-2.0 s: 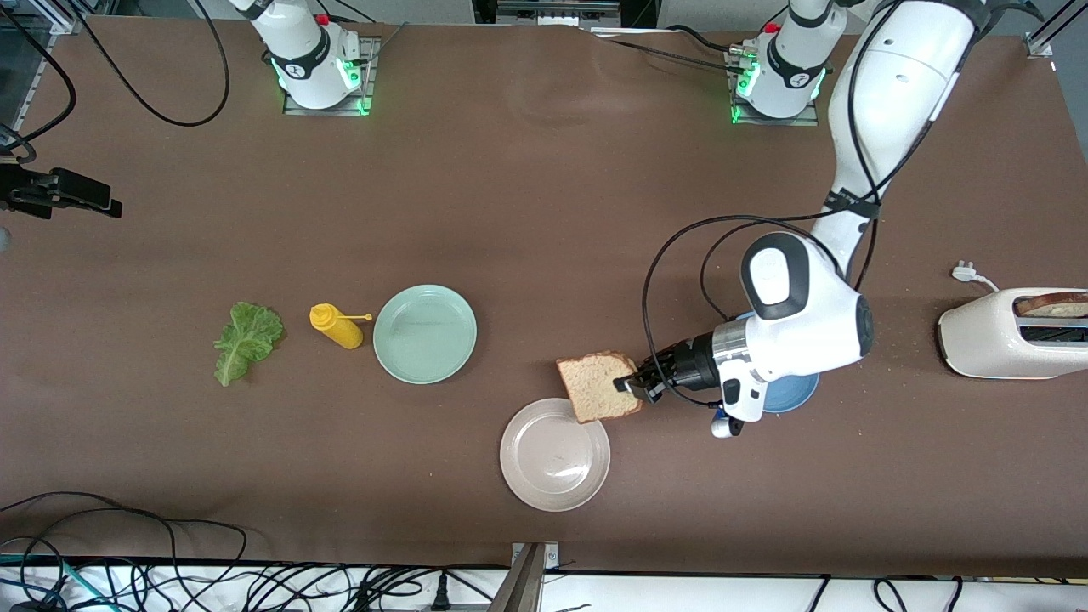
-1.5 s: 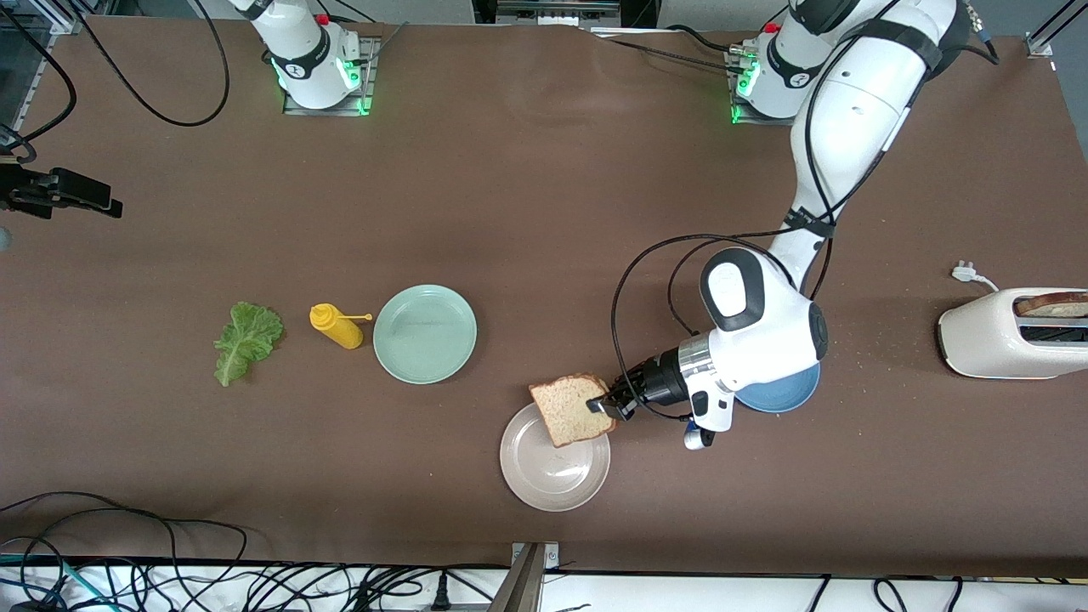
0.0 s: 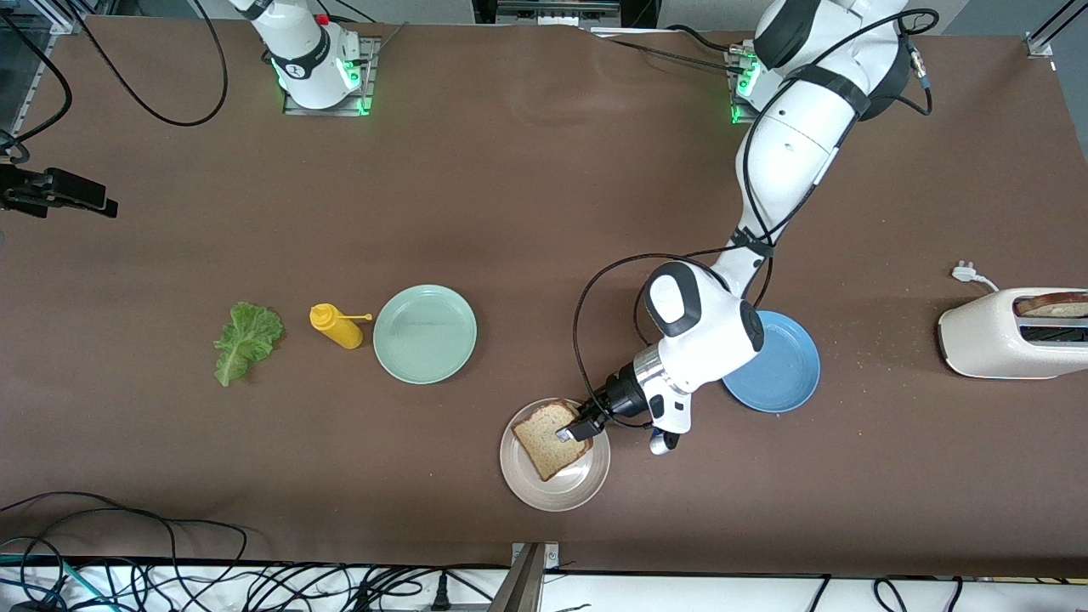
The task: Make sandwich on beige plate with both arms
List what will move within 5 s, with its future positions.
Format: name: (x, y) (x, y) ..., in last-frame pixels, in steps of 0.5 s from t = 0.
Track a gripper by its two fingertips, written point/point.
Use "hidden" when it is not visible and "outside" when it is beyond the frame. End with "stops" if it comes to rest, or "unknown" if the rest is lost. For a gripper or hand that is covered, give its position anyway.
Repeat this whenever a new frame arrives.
robot's left gripper: (558, 435)/(570, 418) (567, 444)/(587, 419) (573, 442)/(596, 418) (584, 429)/(616, 413) (618, 417)/(656, 402) (666, 393)/(711, 382) (719, 367)/(766, 356) (780, 328)/(833, 319) (829, 299)/(887, 292) (874, 287)/(936, 291) (912, 277)/(979, 286)
robot's right gripper: (48, 211)/(112, 211) (62, 220)/(124, 220) (85, 240)/(143, 241) (95, 254)/(151, 256) (109, 273)/(163, 275) (149, 309)/(200, 309) (186, 332)/(233, 330) (206, 347)/(252, 343) (216, 346)/(259, 342) (228, 347)/(245, 346) (224, 343)/(230, 342)

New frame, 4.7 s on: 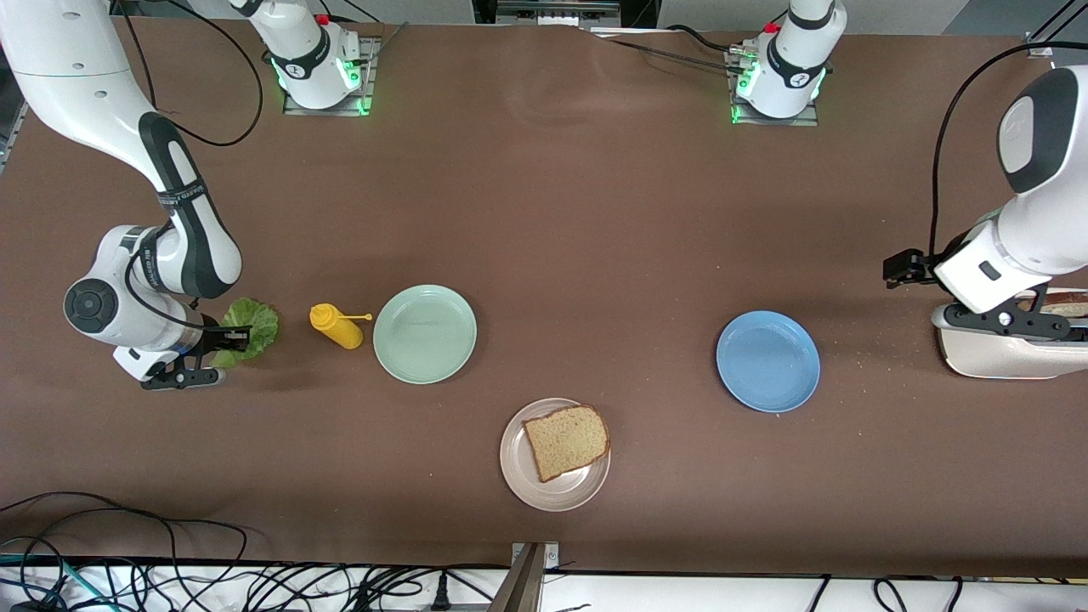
green lettuce leaf: (243, 333) (258, 315) (274, 296) (309, 297) (348, 338) (409, 378) (476, 411) (513, 430) (536, 432) (544, 437) (541, 454)
robot's left gripper: (891, 281)/(957, 289) (919, 276)/(986, 285) (923, 272)/(989, 280) (922, 268)/(984, 275) stops
robot's right gripper: (231, 348)/(239, 347) (206, 328)/(210, 328) (213, 306)/(218, 305) (303, 315)/(308, 315) (321, 361)/(325, 363) (394, 389)/(397, 391) (459, 425)/(461, 428) (499, 441)/(500, 443) (522, 434)/(523, 437) (525, 438)/(526, 444) (532, 425)/(534, 442)

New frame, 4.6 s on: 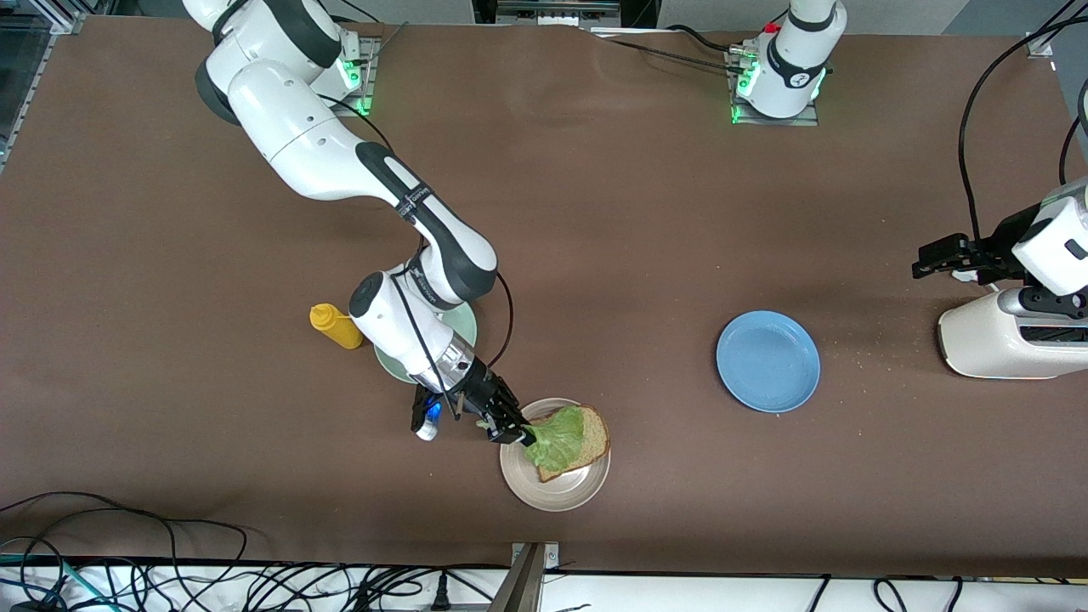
green lettuce leaf: (546, 439) (539, 459) (536, 471) stops
robot's right gripper: (529, 434)/(531, 443) (532, 422)/(534, 444) (530, 416)/(532, 452) (446, 392)/(460, 438) (292, 339)/(329, 370) (169, 340)/(219, 339) (171, 365)/(209, 339) (201, 367)/(231, 329) (224, 360)/(250, 317) (257, 353)/(278, 311) (286, 357)/(306, 314)

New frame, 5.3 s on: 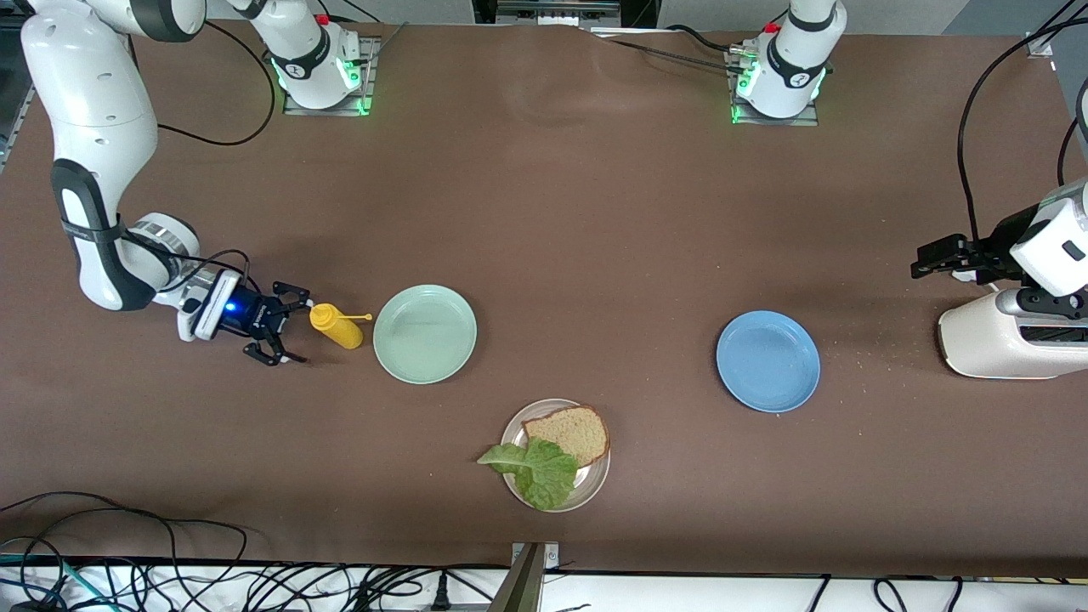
yellow mustard bottle: (337, 326) (342, 330) (343, 330) (346, 330) (347, 336) (344, 347) (335, 366) (333, 390) (352, 418) (381, 428) (414, 430)
robot's left gripper: (915, 271)/(975, 277) (915, 271)/(975, 277) (915, 271)/(975, 277) (915, 271)/(975, 277) (915, 271)/(975, 277) (915, 271)/(975, 277) (915, 271)/(975, 277) (915, 271)/(975, 277) (915, 271)/(975, 277) (919, 271)/(980, 277) (942, 271)/(1006, 274)
robot's right gripper: (307, 359)/(326, 316) (329, 360)/(347, 317) (337, 361)/(355, 318) (346, 362)/(363, 319) (360, 364)/(376, 324) (370, 361)/(375, 351) (371, 365)/(372, 364) (362, 398)/(362, 396) (377, 421)/(378, 419) (391, 429)/(392, 428) (410, 430)/(411, 429)

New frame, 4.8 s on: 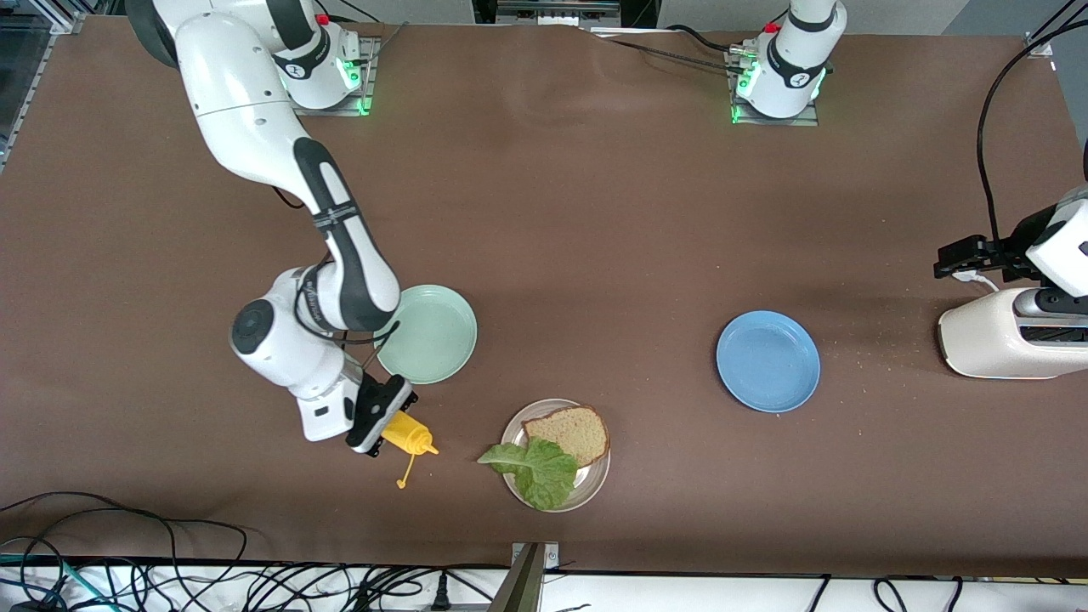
yellow mustard bottle: (403, 432) (432, 427) (437, 426) (442, 420) (446, 417) (448, 417) (443, 415) (420, 403) (359, 351) (294, 307) (252, 278)
robot's left gripper: (939, 271)/(1002, 275) (949, 266)/(1013, 276) (1002, 249)/(1066, 279) (1036, 253)/outside (1085, 273)/outside outside (1076, 286)/outside (1067, 293)/outside (1066, 300)/(1086, 333) (1071, 312)/(1075, 318) (1075, 306)/(1079, 313)
robot's right gripper: (402, 433)/(403, 431) (423, 429)/(423, 428) (424, 433)/(425, 431) (430, 431)/(431, 429) (436, 429)/(436, 428) (438, 428)/(438, 427) (434, 424)/(435, 423) (405, 409)/(406, 407) (362, 353)/(362, 352) (312, 315)/(313, 313) (273, 289)/(273, 288)

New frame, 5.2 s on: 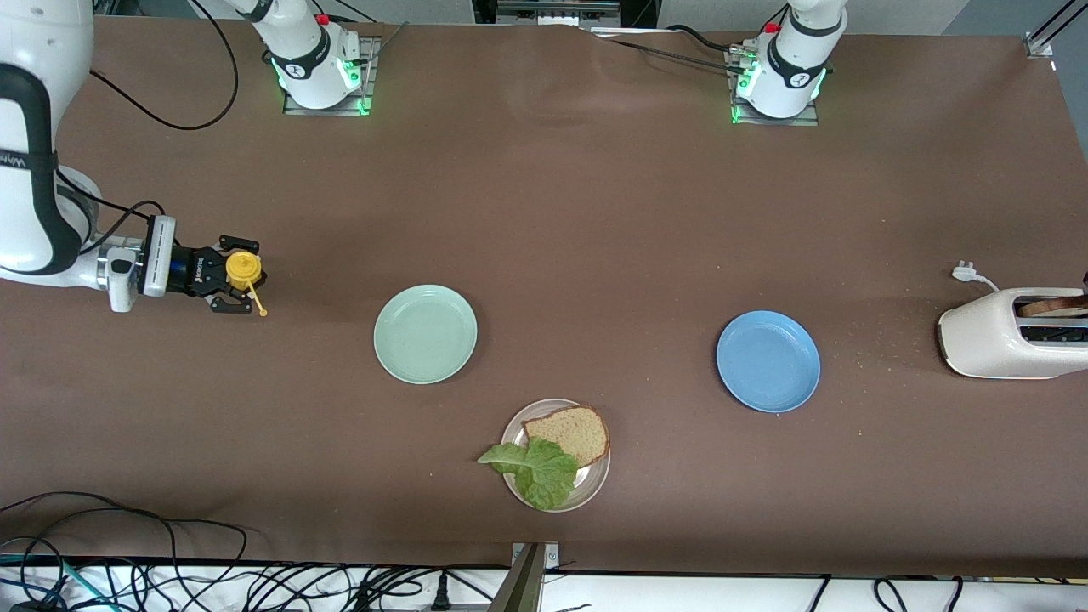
yellow mustard bottle: (243, 269) (259, 271) (270, 279) (273, 285) stops
bread slice: (1056, 309) (1055, 304) (1032, 293) (967, 292) (878, 307) (787, 331) (709, 377) (676, 406) (639, 430) (600, 449) (578, 456)
robot's left gripper: (1081, 302)/(1085, 307) outside (1071, 278)/(1075, 282) (997, 288)/(1001, 291) (895, 305)/(899, 306) (808, 329)/(810, 329) (725, 380)/(727, 378) (695, 402)/(697, 400) (661, 433)/(661, 430) (621, 441)/(621, 437) (588, 447)/(588, 444)
robot's right gripper: (277, 281)/(277, 279) (299, 278)/(300, 277) (303, 282)/(303, 280) (306, 288)/(306, 287) (305, 294)/(307, 280) (300, 303)/(304, 271) (282, 304)/(287, 261) (250, 292)/(248, 248) (189, 283)/(180, 237) (137, 275)/(127, 227) (124, 262)/(119, 217)

